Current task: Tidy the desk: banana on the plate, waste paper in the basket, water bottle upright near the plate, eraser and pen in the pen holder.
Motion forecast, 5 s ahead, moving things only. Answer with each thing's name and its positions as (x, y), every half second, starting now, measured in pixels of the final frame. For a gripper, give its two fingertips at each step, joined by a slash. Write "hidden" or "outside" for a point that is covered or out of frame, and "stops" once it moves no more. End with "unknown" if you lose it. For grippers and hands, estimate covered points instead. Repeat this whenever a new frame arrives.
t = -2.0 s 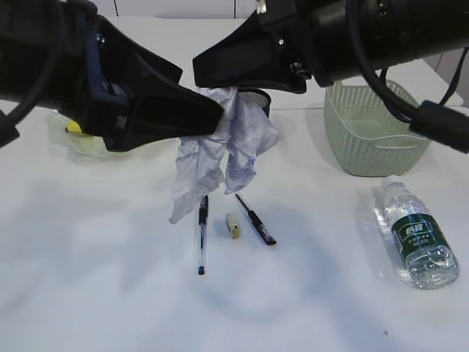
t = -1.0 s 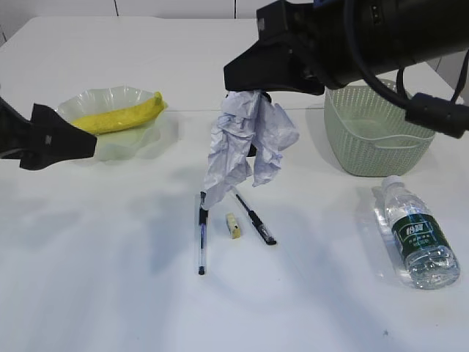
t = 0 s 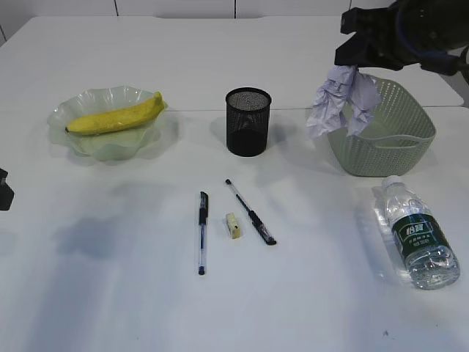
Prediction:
crumpled white paper: (344, 100) (361, 83) (366, 98) (371, 112) (369, 115) (367, 118) stops
robot's left gripper: outside/(11, 191) outside/(8, 191) outside/(8, 191) outside/(8, 191) outside/(8, 191) outside/(8, 191) outside/(6, 195) outside outside outside outside/(1, 210)
robot's right gripper: (343, 60)/(346, 61) (361, 47)/(364, 48) (372, 65)/(375, 66) (367, 84)/(370, 84) (363, 91)/(370, 91) (357, 104)/(378, 105) (376, 77)/(399, 79) (427, 70)/(454, 71) (437, 145)/(465, 145) (409, 180)/(449, 180) (390, 186)/(429, 185)

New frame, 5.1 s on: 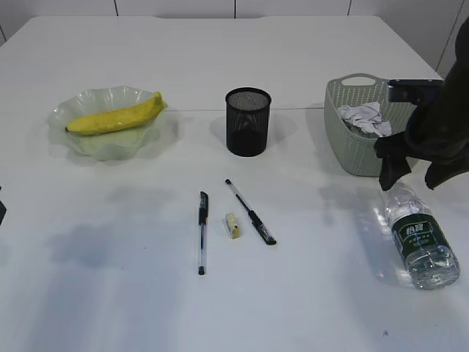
water bottle with green label: (419, 235) (418, 235) (418, 235) (418, 238) (427, 222) (441, 188) (394, 164) (298, 126) (253, 78) (236, 59) (237, 57)
robot's left gripper: outside/(2, 208) outside/(7, 200) outside/(8, 197) outside/(8, 197) outside/(9, 197) outside/(8, 199) outside/(5, 205) outside/(4, 207) outside/(5, 204) outside/(32, 119) (64, 79)/(96, 82)
robot's right gripper: (388, 188)/(427, 187) (381, 206)/(420, 204) (380, 213)/(418, 212) (386, 218)/(414, 218) (392, 210)/(421, 209) (414, 158)/(445, 158) (363, 133)/(392, 131) (253, 84)/(273, 84) outside outside outside

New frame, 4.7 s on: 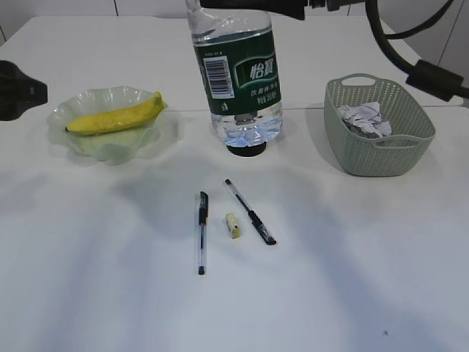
water bottle with green label: (237, 59) (237, 57) (236, 54) (232, 50) (225, 49) (209, 55) (193, 61) (179, 67) (178, 70) (176, 73) (135, 64)
robot's left gripper: (11, 87)/(44, 85) (81, 70)/(113, 74) (159, 58)/(181, 65) (183, 61)/(200, 71) (180, 54)/(203, 65) (186, 50)/(207, 58) (190, 54)/(210, 58) (190, 50)/(207, 52) (192, 50)/(204, 51) (190, 68)/(205, 74) (140, 52)/(154, 55)
robot's right gripper: outside outside outside outside outside outside outside outside outside outside (165, 26)/(195, 15)

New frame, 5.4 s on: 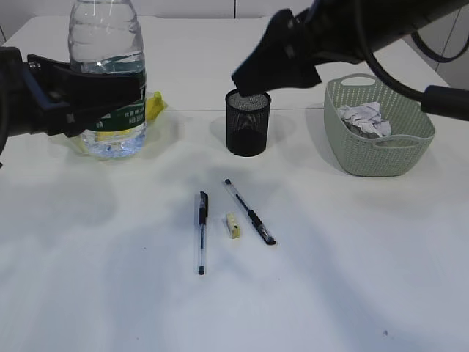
water bottle with green label: (109, 75) (106, 75) (112, 63) (130, 99) (129, 118) (128, 137) (125, 144) (120, 150) (117, 155) stops
robot's left gripper: (119, 76)/(136, 83) (114, 82)/(132, 89) (119, 63)/(137, 73) (133, 111)/(150, 120) (135, 149)/(152, 155) (131, 156)/(148, 160) (120, 150)/(138, 152) (123, 152)/(147, 156) (123, 151)/(151, 157) (117, 130)/(147, 137) (95, 94)/(129, 101)
robot's right gripper: (243, 84)/(275, 68) (344, 128)/(382, 105) (347, 130)/(386, 107) stops

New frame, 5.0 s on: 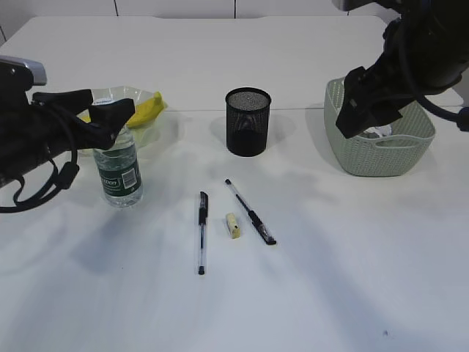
robot's left gripper: (97, 97)/(130, 104) (43, 65)/(81, 72) outside/(1, 126) outside outside/(14, 190) outside/(6, 194) outside stops
robot's right gripper: (347, 130)/(386, 107) (347, 130)/(386, 107) (347, 130)/(386, 107) (337, 140)/(376, 121) (311, 135)/(350, 131) (259, 153)/(296, 149) (234, 182)/(268, 179) (219, 205)/(252, 198) (220, 224)/(252, 217) (217, 226)/(249, 220) (215, 223)/(246, 218)

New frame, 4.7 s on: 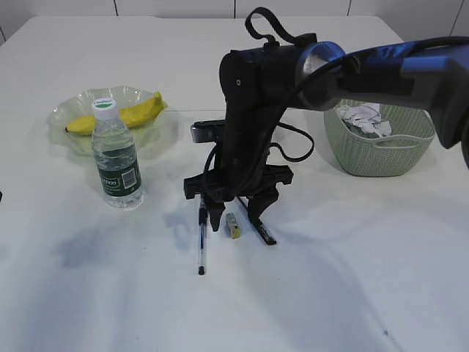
small yellow eraser: (233, 225) (233, 225) (233, 225) (234, 226) (234, 226) (230, 214) (224, 199) (218, 182) (219, 141) (258, 106) (252, 76)
robot's right gripper: (216, 225)/(248, 219) (215, 222)/(246, 216) (217, 225)/(248, 219) (223, 230)/(245, 225) (226, 227)/(239, 224) (228, 226)/(235, 225) (229, 224)/(235, 223) (213, 180)/(220, 178) (216, 137)/(223, 136) (257, 102)/(263, 102) (251, 73)/(257, 73)

